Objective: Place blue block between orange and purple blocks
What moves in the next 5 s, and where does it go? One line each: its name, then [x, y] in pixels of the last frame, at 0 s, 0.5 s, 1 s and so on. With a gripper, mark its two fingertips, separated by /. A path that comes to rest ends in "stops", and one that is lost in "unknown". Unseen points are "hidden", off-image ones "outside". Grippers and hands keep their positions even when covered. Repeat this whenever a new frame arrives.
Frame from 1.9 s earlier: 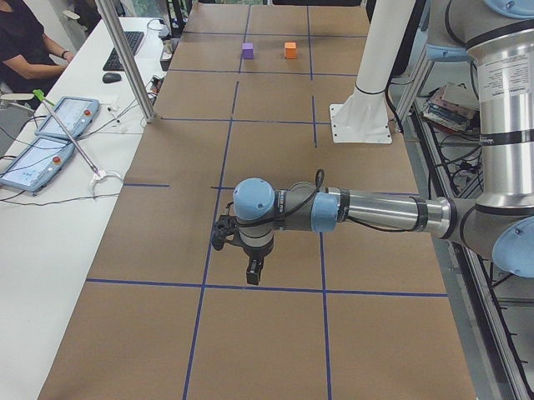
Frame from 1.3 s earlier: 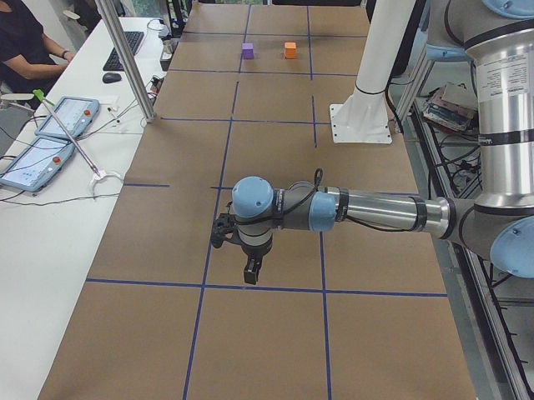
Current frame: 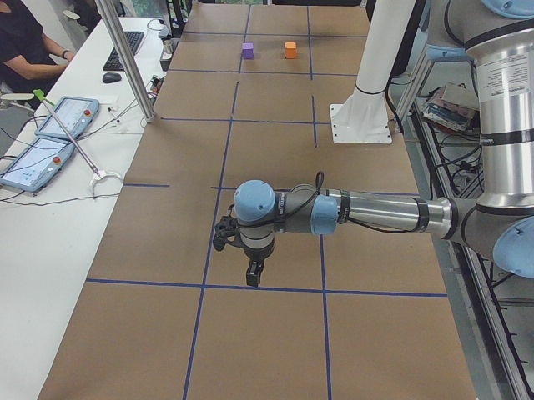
light blue block: hidden hidden hidden hidden [255, 215] [255, 215] [247, 183] [252, 143] [261, 115] stops
robot's left gripper: [257, 281]/[265, 252] [257, 274]/[264, 246] [255, 239]/[257, 215] [255, 223]/[257, 202] [254, 220]/[256, 200] [256, 223]/[258, 204] [250, 200]/[252, 189] [253, 135]/[255, 126] [262, 119]/[263, 112] [262, 119]/[264, 112] [255, 116]/[257, 103]
robot's right gripper: [275, 4]/outside [274, 4]/outside [275, 5]/outside [275, 6]/outside [275, 7]/[274, 1] [275, 7]/[274, 1] [275, 7]/[274, 1] [275, 9]/[274, 3] [276, 11]/[274, 5] [275, 12]/[273, 7] [267, 19]/[266, 13]

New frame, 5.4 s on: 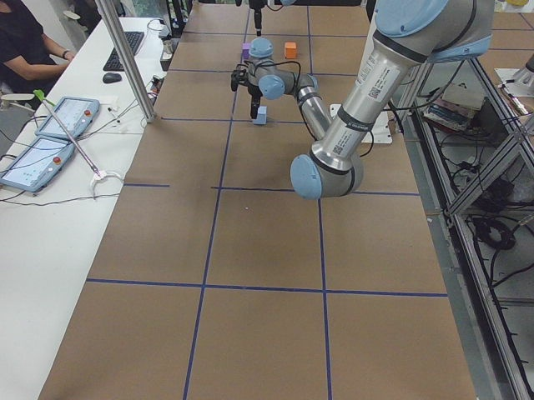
light blue block: [259, 115] [259, 115] [259, 115] [259, 115] [259, 115] [259, 115] [259, 114] [260, 110] [265, 87] [271, 64] [274, 48]
robot's left gripper: [254, 118]/[257, 103] [263, 140]/[267, 123] [271, 151]/[276, 133] stops
robot's right gripper: [260, 37]/[260, 31] [262, 76]/[264, 67] [258, 107]/[260, 97] [256, 112]/[258, 103] [257, 114]/[259, 105] [257, 119]/[259, 109] [257, 121]/[258, 114] [256, 114]/[258, 108] [259, 78]/[260, 73] [269, 55]/[269, 50] [271, 52]/[271, 46]

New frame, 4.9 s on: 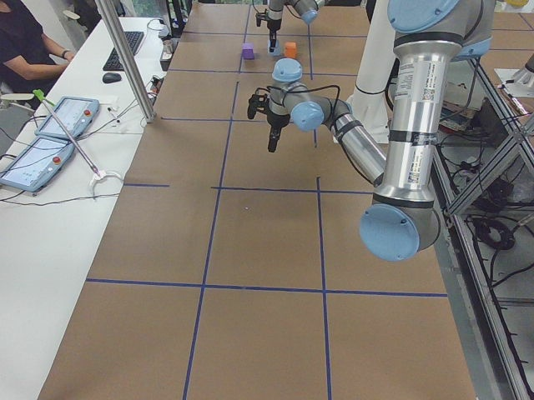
robot's left gripper: [271, 151]/[276, 133] [271, 151]/[276, 133] [272, 151]/[276, 132] [272, 150]/[276, 131] [273, 149]/[277, 130] [273, 150]/[277, 131] [264, 164]/[271, 147] [244, 203]/[257, 184] [240, 263]/[253, 237] [247, 278]/[257, 249] [249, 279]/[258, 250]
robot's right gripper: [272, 52]/[272, 46] [269, 53]/[269, 48] [268, 57]/[269, 51] [268, 56]/[269, 51] [268, 55]/[270, 47] [265, 45]/[267, 37] [261, 21]/[262, 15] [263, 9]/[263, 3] [266, 8]/[264, 3] stops

